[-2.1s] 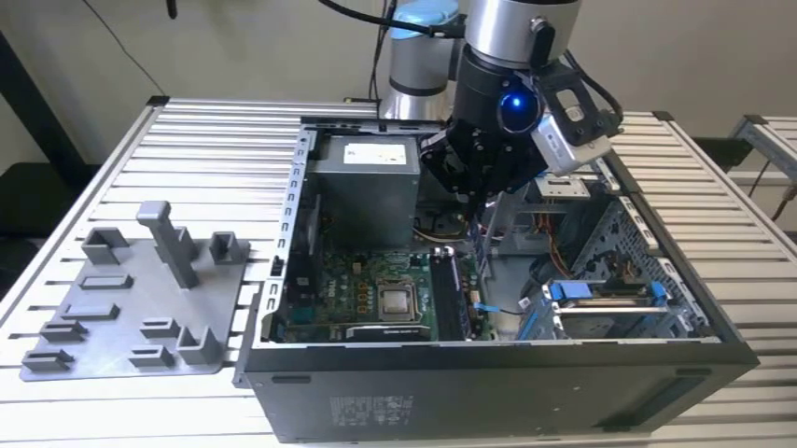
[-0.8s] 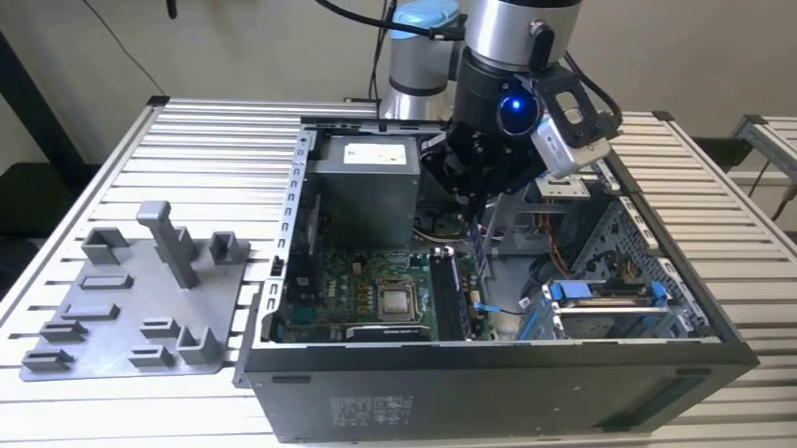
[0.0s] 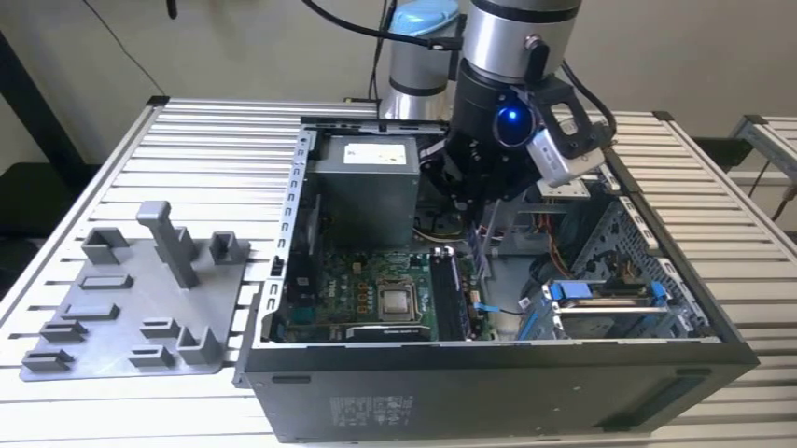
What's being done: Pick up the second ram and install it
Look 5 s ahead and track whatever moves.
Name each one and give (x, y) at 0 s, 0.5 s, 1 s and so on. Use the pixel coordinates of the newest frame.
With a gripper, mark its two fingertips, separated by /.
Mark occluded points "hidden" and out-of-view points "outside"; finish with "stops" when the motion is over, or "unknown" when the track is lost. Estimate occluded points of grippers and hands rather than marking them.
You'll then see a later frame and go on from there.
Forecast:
RAM stick: (474, 249) (473, 253) (471, 257) (470, 261) (469, 264) (466, 267) (462, 270) (456, 272) (452, 274) stops
gripper: (473, 222)/(469, 222) (471, 227)/(467, 227) (471, 230)/(467, 230) (471, 234)/(468, 234) (470, 237)/(467, 237) (468, 241)/(464, 241) (464, 245)/(460, 245) (459, 249)/(456, 249) (452, 253)/(449, 253) stops

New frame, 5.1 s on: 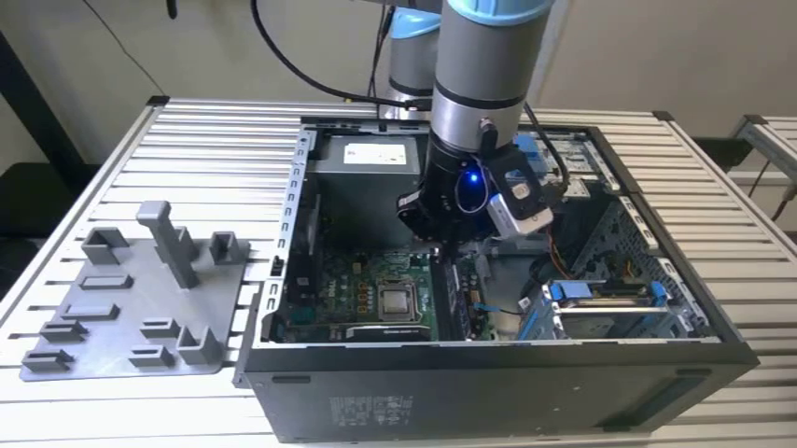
RAM stick: (450, 276) (450, 279) (450, 282) (449, 285) (448, 287) (448, 291) (448, 292) stops
gripper: (450, 257)/(447, 257) (448, 258)/(444, 258) (448, 262)/(444, 262) (447, 267)/(443, 267) (446, 269)/(443, 269) (445, 273)/(442, 272) (445, 276)/(441, 275) stops

